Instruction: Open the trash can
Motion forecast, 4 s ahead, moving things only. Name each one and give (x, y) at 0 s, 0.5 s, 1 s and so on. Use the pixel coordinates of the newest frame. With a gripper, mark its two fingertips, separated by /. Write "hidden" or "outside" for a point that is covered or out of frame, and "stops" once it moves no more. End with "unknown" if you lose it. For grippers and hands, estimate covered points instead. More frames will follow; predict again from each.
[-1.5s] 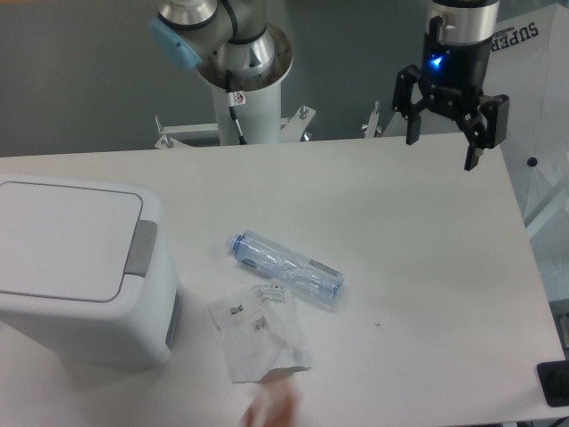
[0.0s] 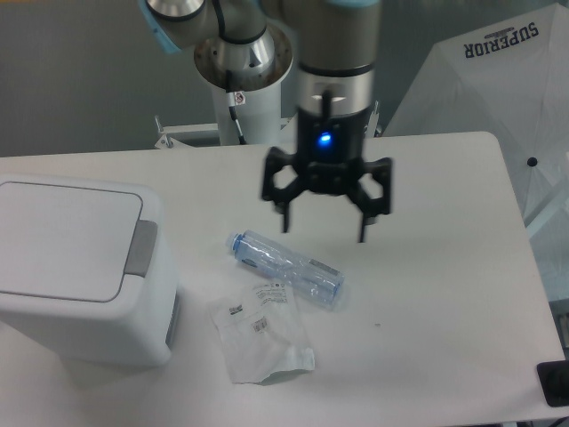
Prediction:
gripper: (361, 237)/(292, 229) (257, 263)/(185, 260) (221, 269)/(149, 268) stops

